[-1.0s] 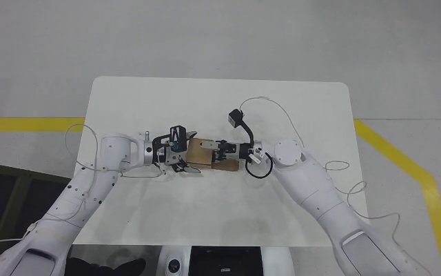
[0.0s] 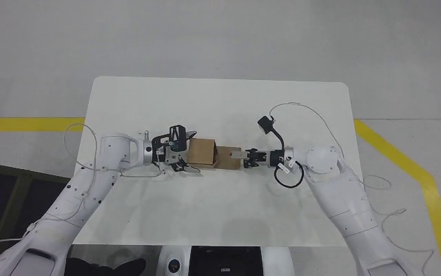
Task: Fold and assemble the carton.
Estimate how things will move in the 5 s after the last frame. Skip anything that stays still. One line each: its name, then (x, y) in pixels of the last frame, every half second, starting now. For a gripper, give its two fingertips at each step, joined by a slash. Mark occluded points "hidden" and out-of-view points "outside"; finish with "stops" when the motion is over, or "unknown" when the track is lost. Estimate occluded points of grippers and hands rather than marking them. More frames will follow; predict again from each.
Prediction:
brown cardboard carton: (207, 154) (207, 154) (205, 152) (202, 155) stops
robot's right gripper: (231, 154)/(240, 159) (229, 151)/(236, 161) (228, 144)/(227, 157) (225, 142)/(219, 157) (210, 150)/(211, 159) (206, 154)/(211, 156) (210, 157)/(215, 158) (211, 156)/(215, 158) (213, 156)/(217, 157) (214, 158)/(218, 158) (210, 157)/(214, 157)

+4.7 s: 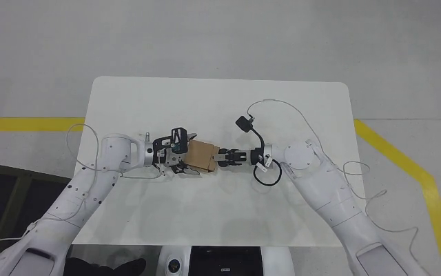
robot's left gripper: (196, 135)/(199, 175) (196, 135)/(199, 176) (196, 136)/(199, 176) (197, 136)/(199, 177) (197, 136)/(199, 177) (197, 136)/(199, 177) (197, 136)/(199, 177) (196, 136)/(198, 176) (185, 133)/(189, 176) (152, 104)/(165, 147) (136, 83)/(155, 122)
robot's right gripper: (213, 158)/(216, 158) (209, 157)/(212, 157) (210, 156)/(215, 155) (215, 158)/(218, 158) (219, 162)/(219, 162) (212, 165)/(212, 165) (209, 164)/(209, 164) (216, 158)/(217, 157) (226, 151)/(228, 149) (258, 130)/(262, 117) (292, 103)/(304, 86)

